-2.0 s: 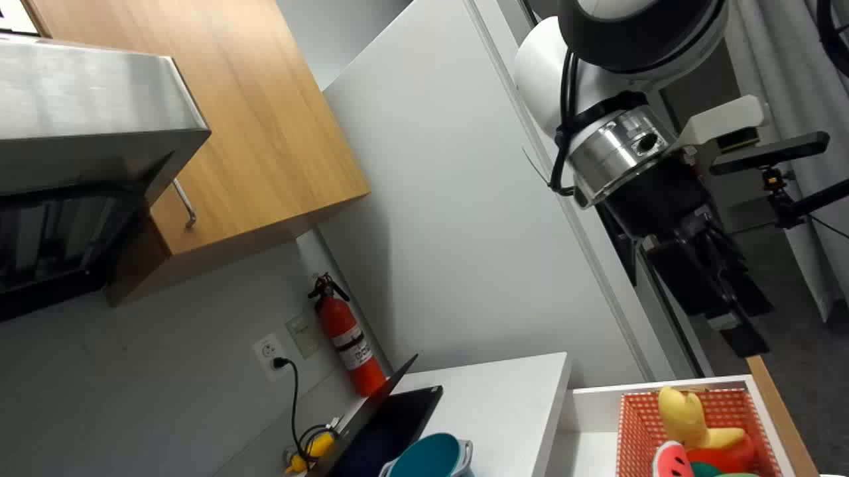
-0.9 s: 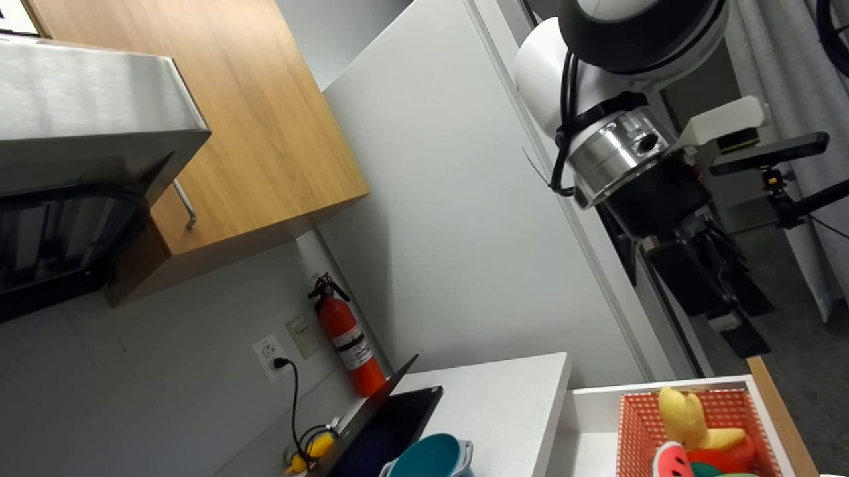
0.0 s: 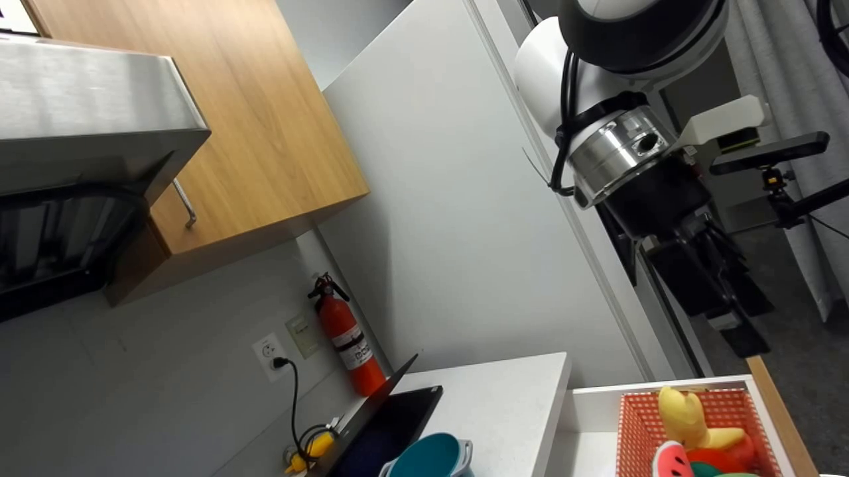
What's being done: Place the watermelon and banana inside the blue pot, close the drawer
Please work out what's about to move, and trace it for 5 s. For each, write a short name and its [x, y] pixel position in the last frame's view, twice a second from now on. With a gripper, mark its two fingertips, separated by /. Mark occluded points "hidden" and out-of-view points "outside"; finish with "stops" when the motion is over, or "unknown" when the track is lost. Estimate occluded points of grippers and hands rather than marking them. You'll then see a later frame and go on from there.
gripper: [761, 311]/[755, 349] [761, 311]/[755, 349] [750, 318]/[741, 358] [704, 341]/[679, 380] [683, 365]/[646, 401] [685, 386]/[641, 421] [689, 398]/[644, 432] [685, 407]/[640, 440] [687, 425]/[644, 460] [702, 451]/outside [690, 467]/outside

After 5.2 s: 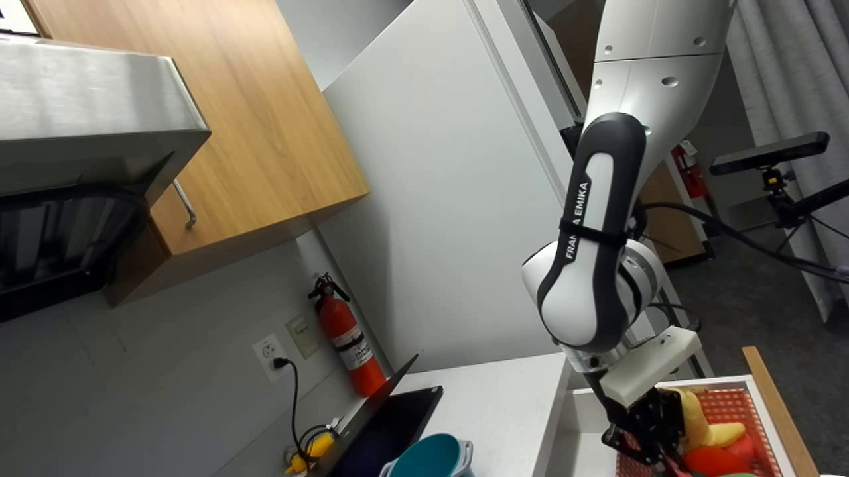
watermelon slice plush toy: [683, 473] [680, 471] [668, 460] [647, 445] [600, 423] [538, 394] [485, 381] [443, 395] [414, 414] [408, 432] [419, 472]
gripper: [685, 472]/outside [681, 470]/[676, 474] [666, 447]/[662, 452] [632, 414]/[629, 419] [582, 392]/[580, 398] [518, 360]/[516, 366] [466, 349]/[463, 354] [427, 367]/[424, 373] [396, 381]/[393, 388] [394, 386]/[386, 405] [402, 371]/[380, 421]

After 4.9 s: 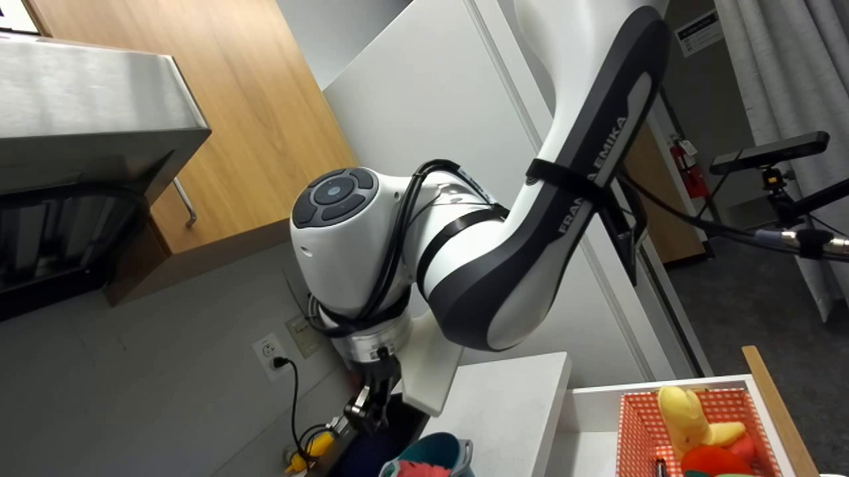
gripper: [401, 374]/[380, 421] [410, 363]/[385, 419] [445, 350]/[423, 404] [498, 326]/[478, 377] [575, 320]/[552, 366] [634, 329]/[602, 369] [677, 346]/[640, 385] [684, 357]/[645, 394] [678, 363]/[640, 398] [689, 378]/[652, 414] [686, 391]/[668, 410]

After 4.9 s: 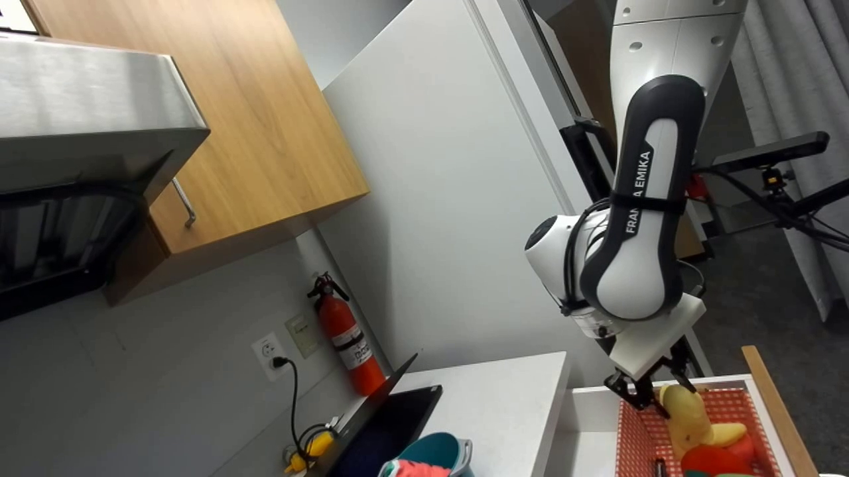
yellow banana plush toy: [691, 424] [693, 421] [690, 411] [638, 366] [577, 338] [512, 330] [465, 339] [442, 366] [427, 402] [423, 429] [426, 437]
gripper: [689, 389]/[666, 413] [677, 396]/[673, 401] [672, 387]/[668, 391] [623, 341]/[620, 345] [564, 315]/[562, 319] [499, 307]/[498, 312] [457, 319]/[455, 324] [432, 345]/[430, 350] [418, 375]/[415, 381] [414, 409]/[411, 415] [415, 406]/[410, 416]

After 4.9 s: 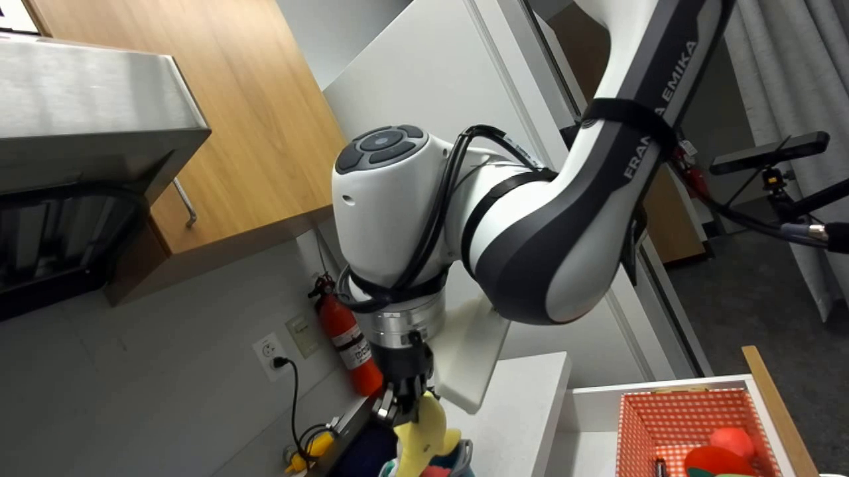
yellow banana plush toy: [423, 436] [436, 441] stops
gripper: [414, 410]/[411, 416] [427, 392]/[409, 426] [439, 375]/[409, 429] [441, 381]/[414, 438] [476, 380]/[455, 441] [530, 363]/[517, 421] [599, 353]/[592, 409] [653, 344]/[650, 402] [711, 357]/[713, 397] [788, 393]/[789, 396] [838, 397]/[838, 398]

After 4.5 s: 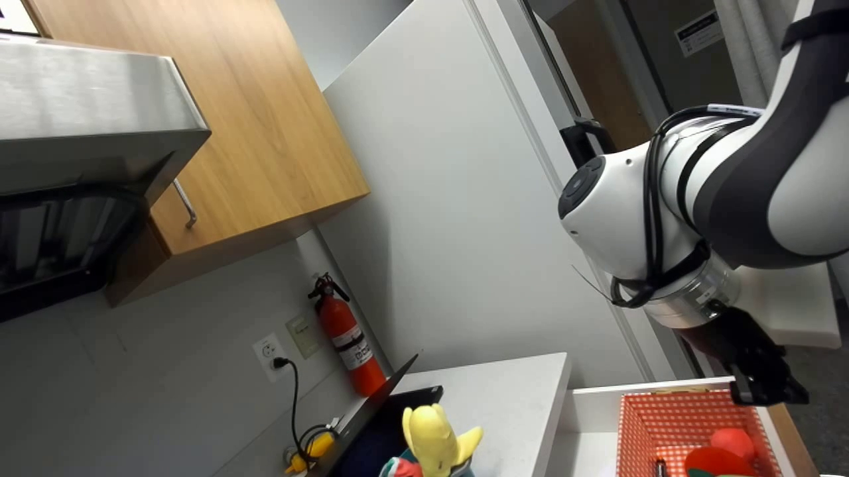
white drawer with wooden front: [679, 437] [679, 437] [679, 437] [679, 437] [674, 437] [642, 439] [593, 441] [559, 444] [521, 446] [490, 448] [478, 449]
gripper: [793, 395]/[794, 396] [839, 397]/[839, 398] [848, 408]/[848, 408] [843, 422]/[843, 422] [818, 432]/[818, 433] [776, 434]/[776, 434] [708, 424]/[708, 424] [682, 432]/[682, 433] [640, 428]/[640, 428] [597, 423]/[597, 423] [574, 420]/[574, 421]

